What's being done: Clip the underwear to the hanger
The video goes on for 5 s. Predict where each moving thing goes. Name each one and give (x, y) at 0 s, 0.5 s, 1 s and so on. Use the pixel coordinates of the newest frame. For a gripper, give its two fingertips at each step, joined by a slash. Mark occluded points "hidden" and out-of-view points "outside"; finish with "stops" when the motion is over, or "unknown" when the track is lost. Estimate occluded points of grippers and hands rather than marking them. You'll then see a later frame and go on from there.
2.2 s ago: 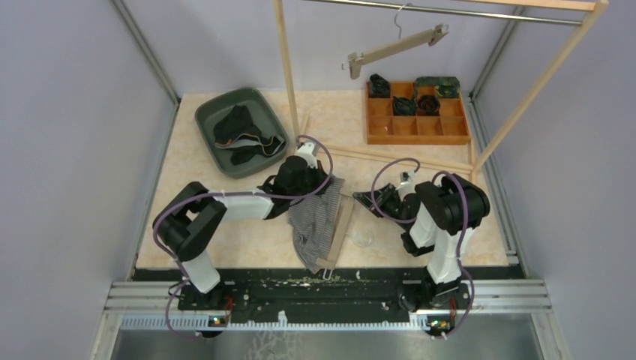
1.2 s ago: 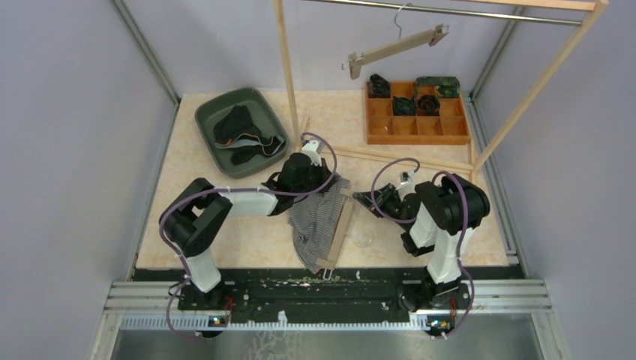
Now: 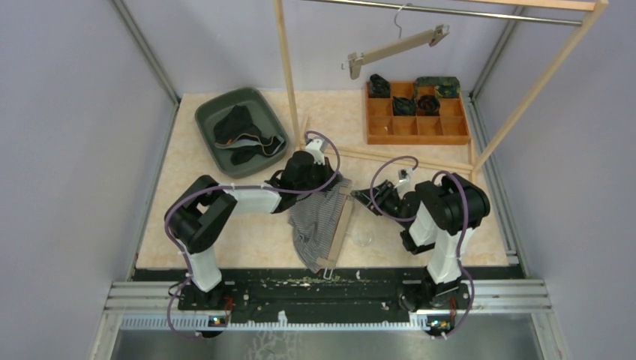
grey striped underwear: (317, 217) (317, 214) (317, 203) (317, 200) (317, 200) (316, 199) (317, 194) (341, 175) (383, 146) (412, 118) (430, 93)
wooden clip hanger: (341, 231) (342, 225) (344, 212) (345, 208) (345, 207) (344, 206) (345, 198) (368, 173) (405, 142) (432, 111) (449, 80)
robot's left gripper: (340, 177)/(340, 177) (337, 174)/(337, 174) (337, 159)/(337, 159) (337, 160)/(337, 160) (338, 159)/(338, 159) (337, 157)/(337, 157) (335, 158)/(335, 158) (315, 139)/(335, 140) (288, 138)/(311, 138) (291, 167)/(314, 169) (290, 175)/(313, 178)
robot's right gripper: (353, 192)/(355, 194) (354, 189)/(363, 196) (354, 197)/(362, 200) (348, 208)/(360, 209) (339, 217)/(349, 221) (334, 219)/(341, 222) (343, 223)/(343, 223) (349, 204)/(350, 204) (387, 173)/(388, 173) (436, 127)/(437, 127) (451, 101)/(452, 101)

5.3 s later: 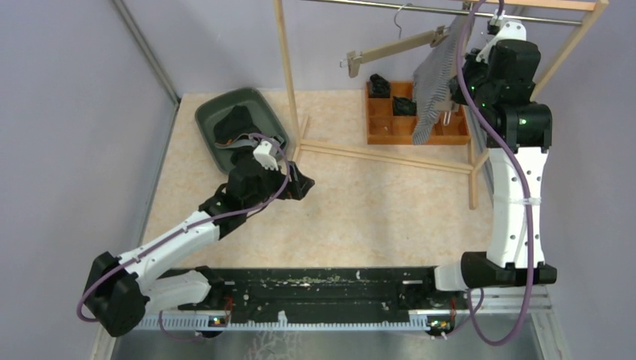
grey striped underwear: (440, 78) (441, 73) (441, 67) (441, 69) (441, 73) (439, 71) (436, 60) (438, 51) (441, 46) (445, 63) (452, 100)
wooden clip hanger: (460, 62) (460, 54) (461, 49) (458, 54) (458, 61) (456, 60) (458, 51) (462, 41) (465, 35) (470, 41) (477, 56)
robot's left gripper: (291, 178)/(313, 182) (292, 179)/(315, 182) (294, 180)/(316, 183) (295, 180)/(317, 184) (294, 182)/(316, 185) (294, 180)/(316, 183) (292, 179)/(314, 182) (292, 181)/(314, 183) (292, 181)/(314, 183) (289, 176)/(312, 178) (288, 159)/(312, 160)
robot's right gripper: (453, 82)/(455, 82) (459, 71)/(460, 71) (456, 63)/(457, 63) (447, 87)/(448, 87) (450, 86)/(452, 86) (452, 85)/(453, 85) (451, 71)/(452, 71) (462, 47)/(463, 46) (461, 48)/(462, 48) (464, 42)/(466, 42) (458, 41)/(480, 43)

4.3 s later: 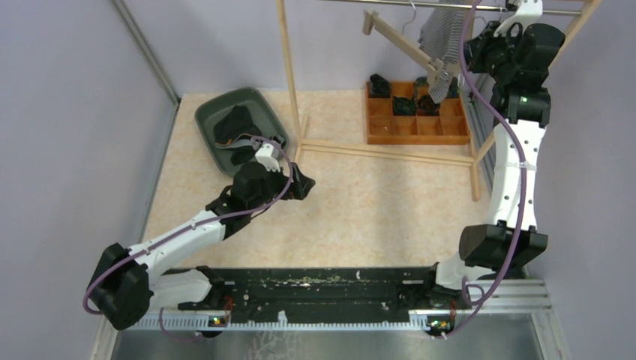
grey striped underwear: (442, 45) (449, 82) (456, 119) (461, 138) (466, 139) (470, 141) (485, 136) (480, 117) (489, 114) stops
wooden clip hanger: (466, 34) (474, 49) (481, 64) (490, 73) (498, 76) (507, 79) (506, 79) (513, 77) stops
wooden clip hanger: (405, 46) (405, 49) (405, 53) (407, 55) (409, 56) (411, 57) (407, 47) (411, 49) (409, 57) stops
wooden clothes rack with metal rail: (422, 84) (425, 88) (428, 92) (430, 96) (432, 98) stops
robot's left gripper: (291, 179)/(313, 181) (289, 168)/(312, 170) (283, 147)/(309, 148) (275, 145)/(302, 144) (280, 149)/(305, 148) (279, 147)/(305, 146) (277, 142)/(303, 140) (275, 135)/(301, 133) (265, 140)/(290, 135) (267, 144)/(292, 139) (271, 140)/(295, 136)
robot's right gripper: (464, 44)/(465, 44) (458, 42)/(472, 42) (465, 42)/(495, 45) (473, 67)/(506, 77) (477, 70)/(510, 82) (514, 40)/(548, 57) (504, 68)/(538, 85) (470, 114)/(500, 126) (431, 140)/(454, 148) (374, 153)/(396, 156) (351, 118)/(376, 119)

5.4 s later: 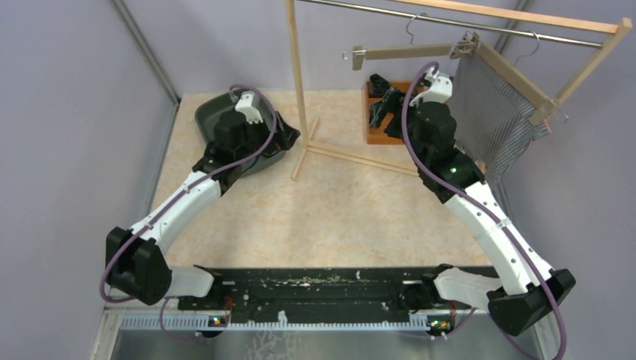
robot's left gripper: (275, 134)/(298, 132) (275, 137)/(298, 136) (275, 138)/(298, 136) (275, 138)/(298, 136) (275, 144)/(297, 142) (274, 146)/(296, 144) stops
robot's right gripper: (372, 105)/(399, 111) (426, 90)/(453, 102) (417, 67)/(441, 78) (421, 88)/(445, 98) (424, 88)/(450, 96) (415, 84)/(438, 91) (376, 70)/(401, 77) (360, 71)/(387, 85) (408, 74)/(437, 89) (429, 74)/(457, 90) (425, 60)/(449, 75)

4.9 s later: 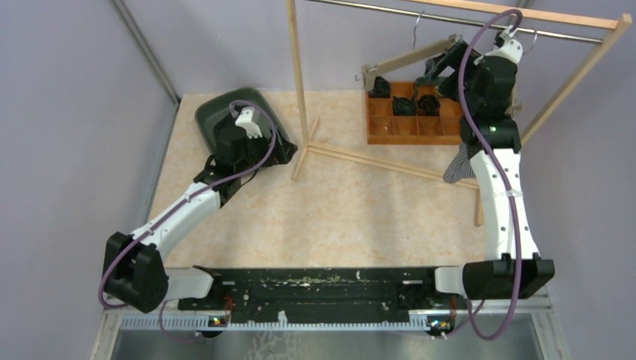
wooden clip hanger: (410, 57) (409, 58) (410, 61) (411, 60) (414, 60) (414, 60) (415, 60) (422, 61) stops
robot's right gripper: (429, 61)/(454, 77) (429, 73)/(453, 88) (429, 70)/(454, 82) (409, 75)/(434, 85) (391, 84)/(418, 90) (407, 83)/(428, 88) (409, 82)/(437, 88) (430, 85)/(437, 86) (432, 82)/(438, 84) (426, 81)/(444, 84) (423, 76)/(443, 79)

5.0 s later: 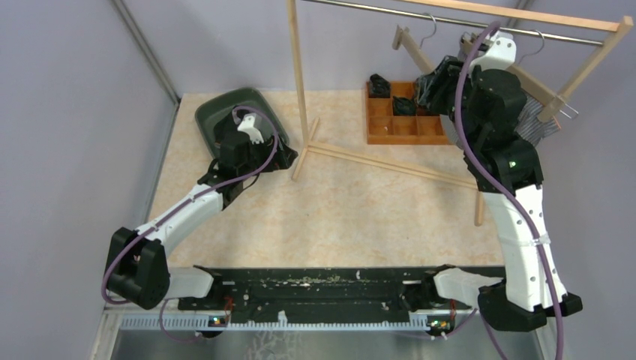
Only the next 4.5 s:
wooden clip hanger: (422, 61) (422, 60) (418, 59) (417, 56) (417, 55) (414, 55) (411, 55) (408, 53) (393, 68) (369, 119)
robot's left gripper: (273, 155)/(296, 153) (273, 155)/(296, 153) (273, 156)/(295, 153) (273, 157)/(295, 154) (273, 157)/(295, 154) (272, 153)/(295, 150) (270, 148)/(292, 145) (270, 149)/(293, 146) (270, 147)/(293, 144) (267, 141)/(290, 137)
robot's right gripper: (422, 77)/(442, 80) (434, 69)/(446, 71) (430, 69)/(449, 73) (438, 71)/(440, 71) (438, 70)/(440, 71) (440, 60)/(443, 60) (433, 75)/(436, 75) (436, 75)/(438, 75) (426, 87)/(429, 87) (387, 141)/(388, 141)

